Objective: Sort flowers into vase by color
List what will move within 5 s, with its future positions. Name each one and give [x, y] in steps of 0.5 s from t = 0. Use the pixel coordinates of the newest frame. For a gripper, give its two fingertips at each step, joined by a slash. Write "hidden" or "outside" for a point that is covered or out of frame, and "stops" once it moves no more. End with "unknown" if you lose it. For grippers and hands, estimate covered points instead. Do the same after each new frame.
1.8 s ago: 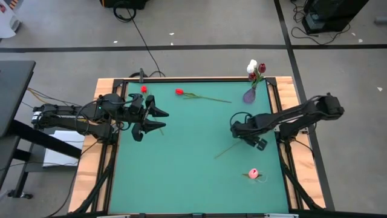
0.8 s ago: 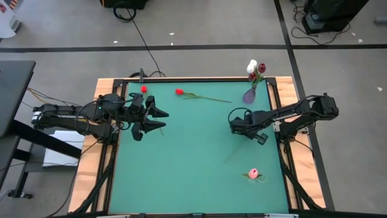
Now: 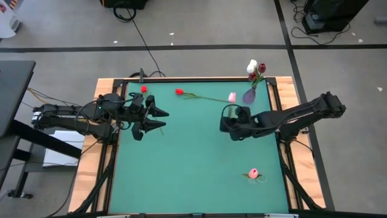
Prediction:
pink tulip: [232, 122] [227, 124] [249, 129] [264, 150] [265, 163] [262, 171] [261, 171] [255, 167] stops
robot's left gripper: [169, 115]/[166, 124] [169, 109]/[167, 118] [188, 110]/[188, 119] [197, 112]/[197, 121] [196, 112]/[197, 120] [196, 112]/[197, 120] [197, 112]/[197, 120] [194, 121]/[196, 127] [190, 127]/[193, 132] [181, 135]/[184, 141] [175, 133]/[178, 139]
robot's right gripper: [227, 123]/[228, 123] [226, 123]/[226, 123] [249, 126]/[249, 126] [263, 154]/[262, 154] [263, 166]/[262, 165] [270, 176]/[262, 168] [282, 150]/[272, 143] [254, 120]/[253, 111] [208, 110]/[210, 103] [199, 106]/[202, 100] [198, 101]/[200, 96]

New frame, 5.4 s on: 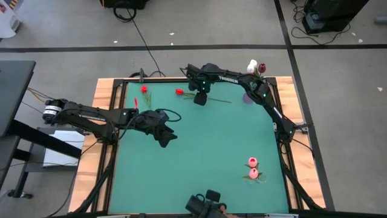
red tulip: [203, 96] [204, 98] [205, 99] [204, 99] [195, 89] [186, 83] [183, 94] [186, 98] [197, 100] [208, 101] [223, 109]
robot's left gripper: [174, 132]/[177, 137] [173, 130]/[177, 135] [173, 129]/[177, 135] [174, 129]/[177, 134] [174, 118]/[179, 123] [181, 87]/[185, 94] [181, 86]/[184, 94] [185, 99]/[185, 99] [196, 106]/[196, 106] [199, 107]/[199, 107] [189, 97]/[189, 105]
robot's right gripper: [201, 99]/[202, 95] [200, 98]/[201, 94] [201, 101]/[202, 99] [204, 104]/[205, 104] [193, 89]/[193, 89] [188, 85]/[188, 85] [186, 98]/[186, 98] [192, 110]/[192, 104] [189, 116]/[189, 107] [194, 112]/[194, 111] [216, 94]/[216, 93]

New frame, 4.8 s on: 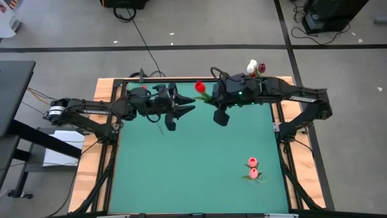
red tulip: [215, 102] [235, 118] [255, 134] [268, 150] [269, 163] [267, 169] [264, 175] [262, 177] stops
robot's left gripper: [195, 101]/[195, 107] [180, 92]/[181, 99] [182, 92]/[184, 97] [181, 96]/[183, 100] [181, 97]/[183, 100] [181, 97]/[183, 100] [181, 97]/[183, 100] [180, 99]/[182, 102] [163, 103]/[168, 103] [149, 102]/[155, 101] [146, 101]/[152, 100]
robot's right gripper: [205, 103]/[205, 103] [238, 99]/[238, 98] [249, 136]/[249, 136] [261, 155]/[261, 154] [261, 168]/[261, 168] [259, 176]/[257, 172] [270, 183]/[263, 176] [272, 174]/[267, 167] [258, 150]/[257, 143] [249, 135]/[249, 129] [246, 136]/[247, 131]

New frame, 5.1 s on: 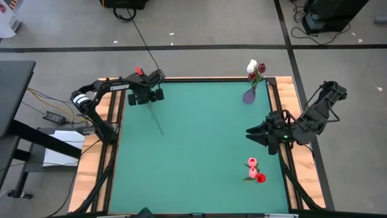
red tulip: [152, 110] [151, 111] [161, 107] [184, 106] [199, 111] [204, 119] [209, 126] [219, 119] [236, 120] [256, 130] [273, 139]
robot's left gripper: [146, 102]/[151, 101] [148, 106]/[151, 105] [155, 103]/[156, 103] [189, 97]/[190, 97] [198, 114]/[198, 114] [202, 125]/[202, 125] [209, 127]/[209, 128] [204, 116]/[203, 123] [178, 108]/[178, 114] [172, 112]/[172, 119] [172, 112]/[172, 119]
robot's right gripper: [246, 136]/[247, 132] [246, 137]/[246, 132] [245, 134]/[245, 129] [235, 126]/[236, 121] [217, 124]/[218, 117] [205, 128]/[205, 119] [203, 123]/[203, 121] [212, 113]/[213, 112] [227, 117]/[227, 116] [251, 130]/[251, 129] [271, 145]/[271, 144]

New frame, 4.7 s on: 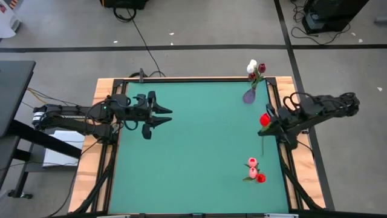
red tulip: [264, 134] [279, 142] [272, 157] [268, 165] [270, 170] [265, 167] [263, 167] stops
robot's right gripper: [258, 135]/[258, 134] [274, 143]/[274, 143] [270, 161]/[269, 161] [267, 171]/[262, 167] [280, 176]/[269, 171] [272, 173]/[262, 165] [284, 167]/[273, 158] [264, 134]/[259, 121] [233, 125]/[233, 122] [242, 111]/[242, 111] [243, 114]/[243, 114]

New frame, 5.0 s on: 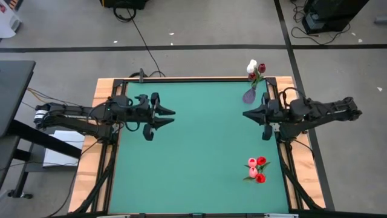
robot's left gripper: [175, 114]/[174, 120] [173, 116]/[173, 117] [168, 119]/[168, 119] [155, 118]/[155, 118] [154, 119]/[154, 119] [153, 120]/[153, 120] [150, 121]/[150, 121] stops
robot's right gripper: [243, 114]/[243, 114] [249, 117]/[249, 117] [247, 120]/[247, 120] [245, 125]/[245, 125] [244, 123]/[244, 123] [243, 124]/[243, 124] [243, 124]/[243, 124] [242, 127]/[242, 127] stops

